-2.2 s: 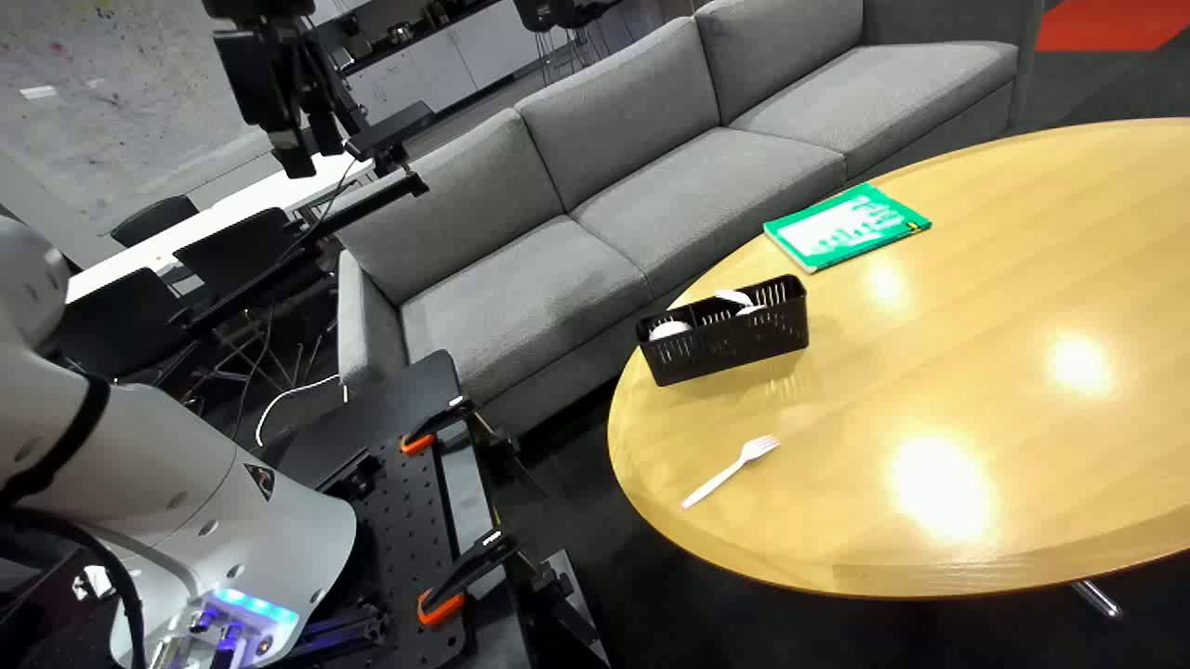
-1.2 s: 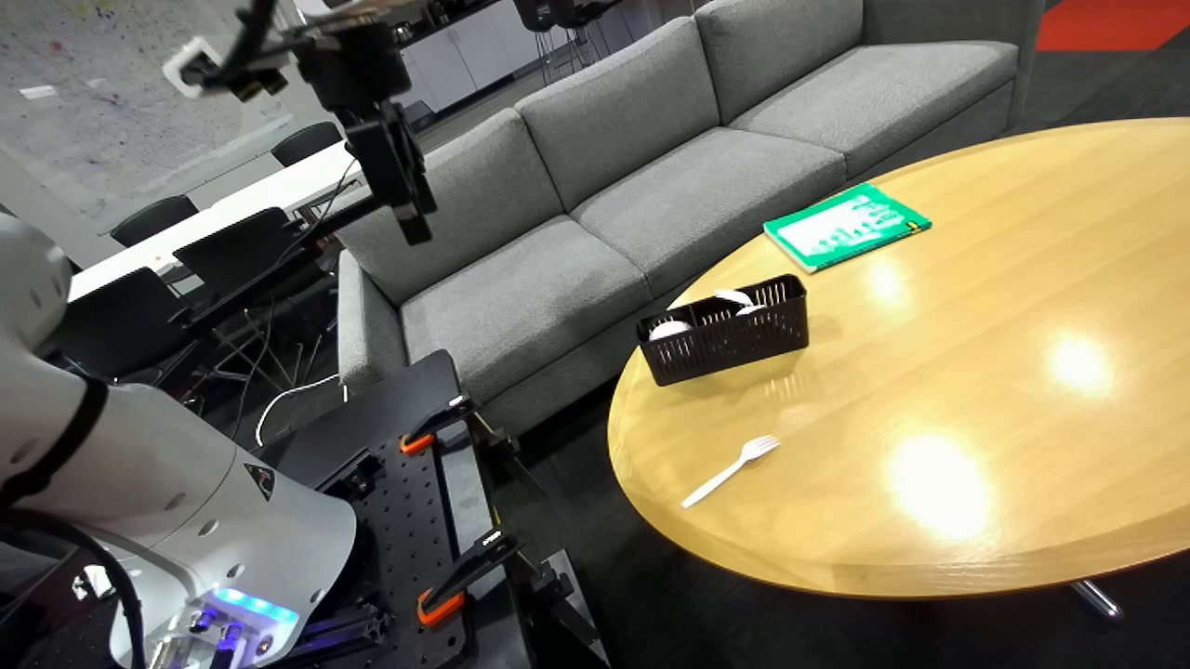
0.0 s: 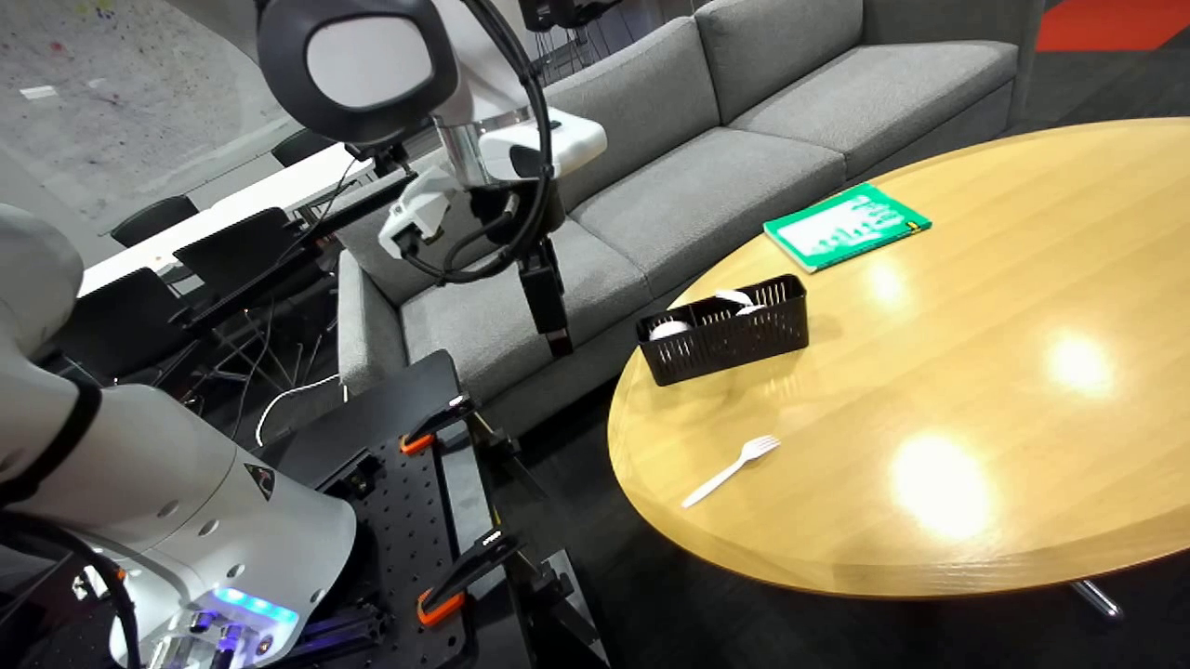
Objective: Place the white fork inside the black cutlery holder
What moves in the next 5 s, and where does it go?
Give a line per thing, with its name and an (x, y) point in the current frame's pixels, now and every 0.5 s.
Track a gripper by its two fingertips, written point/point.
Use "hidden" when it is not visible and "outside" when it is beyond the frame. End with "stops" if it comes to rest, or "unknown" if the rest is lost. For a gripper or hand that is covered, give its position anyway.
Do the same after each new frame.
white plastic fork: (733, 470) (733, 470) (733, 470) (733, 470) (733, 470) (733, 469) (734, 462) (749, 441) (756, 351) (747, 251) (736, 245)
gripper: (568, 351)/(557, 308) (657, 400)/(636, 352) (721, 445)/(697, 397) (754, 463)/(728, 415) (759, 475)/(734, 427) (754, 482)/(736, 446) (747, 464)/(743, 456) (758, 449)/(755, 444) (770, 360)/(767, 355) (754, 245)/(750, 241) (728, 215)/(724, 210)

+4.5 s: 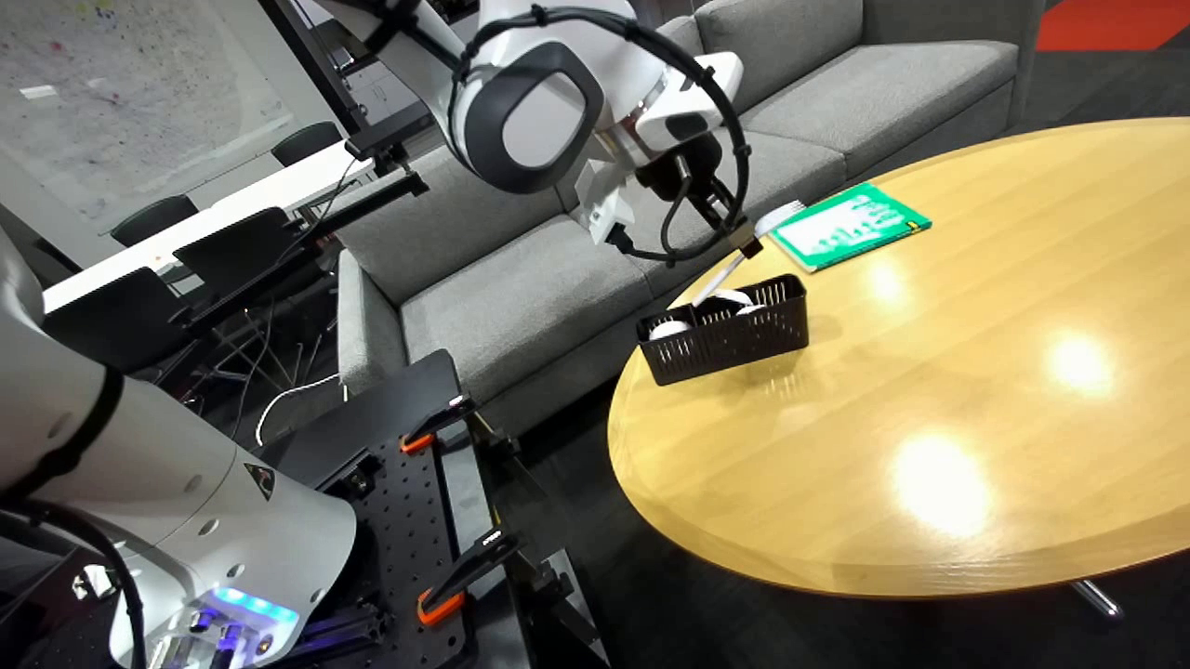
white plastic fork: (747, 251) (737, 245) (726, 240) (730, 244) (742, 252) (753, 259) (750, 267) (749, 273) (747, 279) (737, 315) (735, 319)
gripper: (755, 250)/(752, 246) (728, 215)/(725, 211) (721, 237)/(719, 233) (730, 244)/(728, 239) (751, 248)/(750, 243) (761, 256)/(761, 252) (753, 267)/(753, 263) (757, 267)/(758, 263) (752, 274)/(752, 270) (737, 290)/(738, 278) (737, 290)/(742, 261)

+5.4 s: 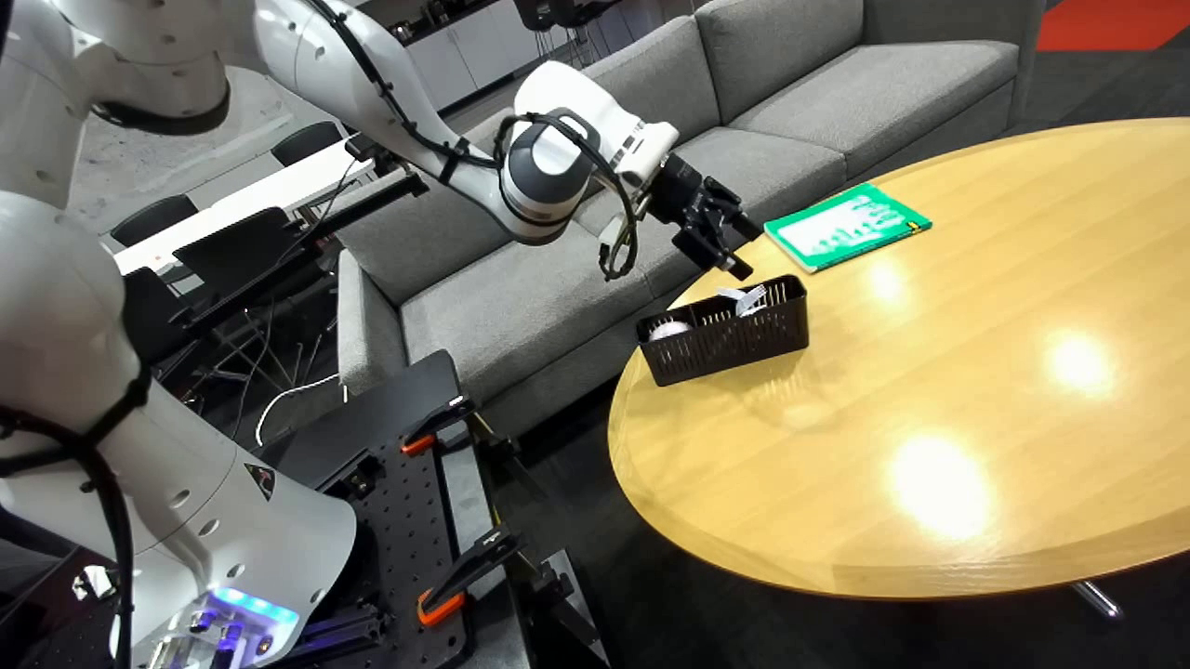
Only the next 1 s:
gripper: (749, 269)/(756, 233) (765, 212)/(756, 174) (739, 171)/(716, 135)

